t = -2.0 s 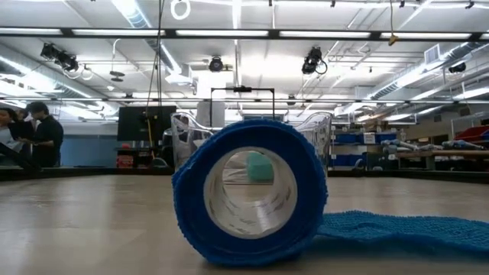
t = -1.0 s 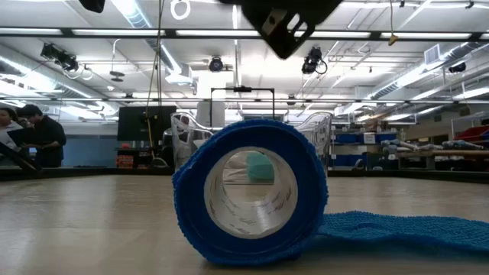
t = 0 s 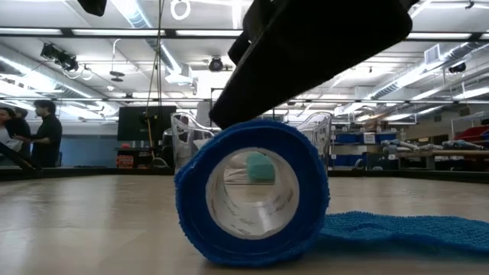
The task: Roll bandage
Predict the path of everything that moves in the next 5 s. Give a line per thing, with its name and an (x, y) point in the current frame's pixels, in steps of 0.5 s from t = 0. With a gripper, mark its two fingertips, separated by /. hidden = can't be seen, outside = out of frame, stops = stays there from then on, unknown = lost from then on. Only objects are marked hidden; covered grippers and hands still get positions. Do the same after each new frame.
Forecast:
blue bandage roll: (253, 193) (298, 199) (350, 188) (348, 185) (340, 184) (342, 184) (355, 187) (399, 188) (447, 184) (437, 189) (434, 190)
robot's right gripper: (229, 116)/(224, 119) (302, 130)/(295, 133) (370, 151)/(362, 153) (446, 186)/(437, 186) (308, 45)/(303, 49) (274, 83)/(270, 87) (329, 119)/(324, 121) (459, 157)/(448, 159) outside (364, 88)/(362, 89) (366, 76)/(366, 76)

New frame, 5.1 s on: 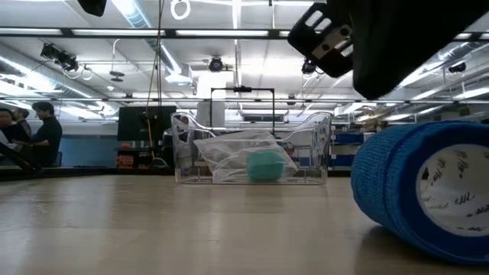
blue bandage roll: (434, 190) (442, 194) (462, 183) (471, 177) (473, 175) (475, 173) hidden hidden hidden hidden hidden
robot's right gripper: (373, 89)/(372, 89) (447, 129)/(433, 133) outside outside outside outside outside outside outside outside outside

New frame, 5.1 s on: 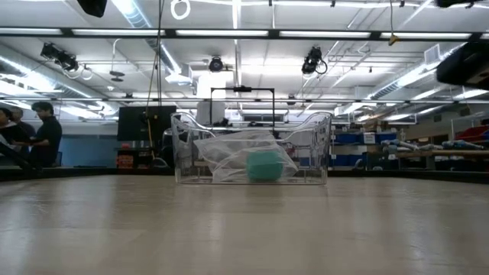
robot's left gripper: outside outside outside outside outside outside (223, 48)/(224, 39) (229, 84)/(231, 77) (240, 72)/(241, 69) (232, 87)/(233, 83) (229, 94)/(230, 88)
robot's right gripper: outside outside outside outside outside outside (443, 87)/(443, 87) (313, 88)/(313, 88) (249, 13)/(249, 13) (267, 68)/(267, 69) (261, 111)/(262, 116)

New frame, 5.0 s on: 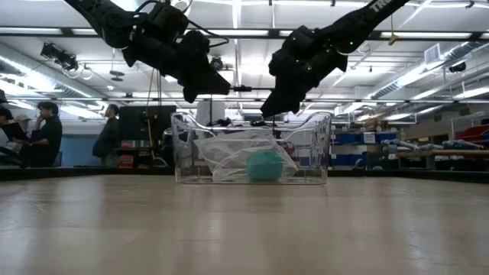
clear zip bag with green bandage roll: (245, 157) (245, 157) (245, 156) (243, 156) (240, 155) (239, 155) (228, 128) stops
robot's left gripper: (229, 94)/(230, 88) (227, 98)/(227, 93) (226, 99)/(227, 94) (226, 99)/(227, 94) (226, 100)/(226, 95) (227, 98)/(228, 93) (239, 68)/(241, 64) (253, 82)/(254, 81) (250, 82)/(252, 82) (247, 83)/(248, 84) (248, 83)/(248, 84)
robot's right gripper: (261, 111)/(262, 116) (264, 125)/(263, 130) (267, 124)/(266, 128) (264, 128)/(263, 131) (258, 135)/(257, 136) (257, 135)/(257, 135) (257, 93)/(257, 93) (256, 87)/(256, 87) (257, 90)/(257, 90) (254, 84)/(254, 84) (252, 83)/(252, 83)

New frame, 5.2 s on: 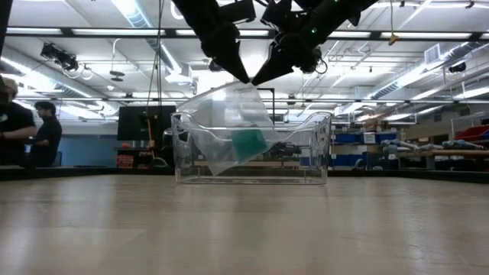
clear zip bag with green bandage roll: (228, 128) (221, 133) (225, 117) (226, 114) (231, 111) (241, 108) (249, 109) (264, 107) (274, 108) (272, 63) (265, 53)
robot's left gripper: (247, 83)/(247, 84) (237, 89)/(237, 89) (244, 73)/(244, 73) (242, 70)/(242, 70) (248, 65)/(249, 65) (253, 60)/(254, 60) (246, 68)/(246, 68) (234, 75)/(234, 75) (257, 48)/(257, 47) outside outside
robot's right gripper: (252, 82)/(252, 82) (251, 82)/(251, 81) (255, 82)/(254, 84) (261, 68)/(260, 71) (256, 64)/(255, 67) (249, 74)/(249, 75) (248, 72)/(248, 72) (248, 67)/(248, 67) (262, 71)/(262, 71) outside outside

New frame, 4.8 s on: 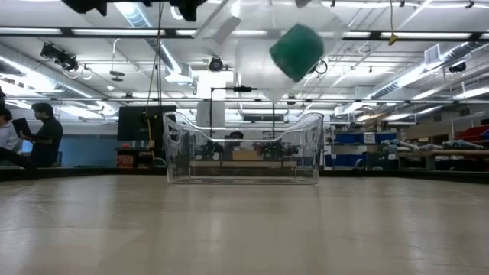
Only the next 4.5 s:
clear zip bag with green bandage roll: (271, 37) (257, 79) (252, 112) (253, 127) (251, 125) (249, 126) (249, 126) (249, 126) (247, 126) (244, 127)
robot's left gripper: outside outside (248, 18)/(248, 15) (247, 49)/(246, 45) (254, 53)/(254, 47) (256, 72)/(255, 68) (256, 64)/(255, 59) (253, 68)/(253, 67) stops
robot's right gripper: outside (265, 6)/(265, 6) (247, 60)/(247, 60) (254, 80)/(254, 80) (252, 77)/(252, 77) (251, 71)/(251, 71) (252, 75)/(252, 75) (252, 74)/(252, 74) (253, 71)/(253, 73) (255, 64)/(255, 67)

